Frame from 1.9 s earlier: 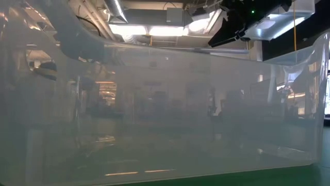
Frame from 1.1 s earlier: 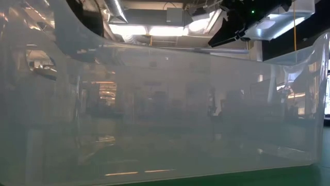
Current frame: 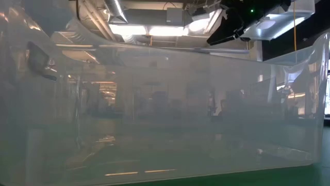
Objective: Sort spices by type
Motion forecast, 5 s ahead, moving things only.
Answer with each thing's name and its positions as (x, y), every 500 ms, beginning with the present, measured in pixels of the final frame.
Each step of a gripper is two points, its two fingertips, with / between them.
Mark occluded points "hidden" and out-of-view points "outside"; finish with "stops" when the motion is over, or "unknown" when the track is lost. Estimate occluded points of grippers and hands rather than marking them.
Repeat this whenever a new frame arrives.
robot's left gripper: (31, 56)/(41, 54) (21, 60)/(31, 59) (29, 67)/(36, 66) (32, 70)/(36, 71) (32, 85)/(36, 86) (30, 86)/(36, 87) (30, 72)/(33, 72) (53, 62)/(55, 56) (110, 36)/(114, 18) (140, 14)/outside (126, 5)/outside
robot's right gripper: (207, 42)/(210, 45) (207, 41)/(209, 44) (206, 41)/(209, 43) (206, 41)/(209, 43) (206, 41)/(209, 44) (206, 40)/(209, 43) (206, 39)/(208, 43) (205, 38)/(208, 42) (204, 37)/(207, 41) stops

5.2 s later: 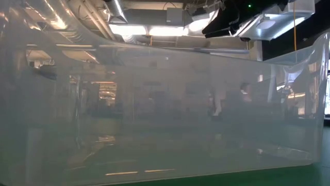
robot's left gripper: outside outside outside outside outside outside outside outside outside outside/(6, 23) (17, 60)/(26, 60)
robot's right gripper: (202, 33)/(205, 37) (201, 25)/(202, 34) (201, 23)/(201, 32) stops

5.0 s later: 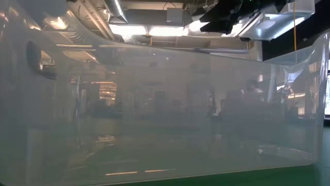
robot's left gripper: (17, 60)/(26, 60) (18, 82)/(25, 82) (18, 83)/(30, 83) (26, 58)/(36, 48) outside outside outside outside outside outside outside

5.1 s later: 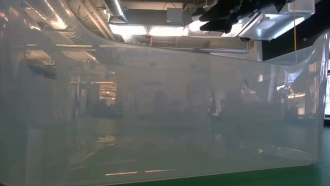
small spice bottle: hidden hidden hidden (132, 31) (139, 46) (147, 64) (156, 83) (164, 94) (162, 97) stops
robot's left gripper: outside outside outside (114, 23)/(115, 11) (127, 38)/(133, 33) (134, 62)/(138, 61) (146, 79)/(149, 80) (156, 86)/(159, 87) (153, 90)/(155, 89) (151, 90)/(154, 90) (154, 89)/(157, 88)
robot's right gripper: (199, 20)/(200, 29) (199, 20)/(200, 29) (199, 20)/(200, 29) (199, 20)/(200, 29) (199, 19)/(200, 28) (200, 25)/(201, 32) (212, 53)/(212, 54) (216, 71)/(217, 71) stops

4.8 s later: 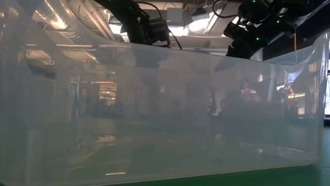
robot's left gripper: (153, 89)/(156, 89) (149, 80)/(152, 78) (137, 70)/(140, 67) (133, 63)/(137, 58) stops
robot's right gripper: (214, 70)/(215, 71) (213, 70)/(215, 71) (205, 64)/(207, 67) (182, 66)/(186, 70) (156, 73)/(162, 76) (150, 85)/(156, 87) (148, 88)/(155, 89) (146, 85)/(153, 86) (146, 80)/(156, 82) (145, 86)/(155, 87) (144, 90)/(152, 91)

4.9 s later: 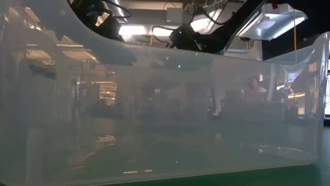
small spice bottle: (157, 98) (162, 94) (184, 76) (221, 74) (247, 83) (248, 86) (247, 88) (246, 89) stops
robot's left gripper: (132, 65)/(136, 60) (132, 65)/(136, 60) (132, 65)/(136, 60) (132, 65)/(136, 60) (133, 65)/(136, 60) (133, 65)/(136, 60) (133, 65)/(136, 60) (133, 65)/(136, 60) (134, 63)/(136, 59) (145, 52)/(145, 46) (162, 59)/(165, 53)
robot's right gripper: (142, 90)/(152, 91) (148, 88)/(155, 88) (177, 63)/(184, 62) (211, 65)/(218, 60) (229, 75)/(239, 69) (229, 82)/(240, 77) (232, 93)/(245, 90) (230, 92)/(245, 89) (206, 53)/(213, 64) (197, 50)/(197, 64) (203, 60)/(200, 70)

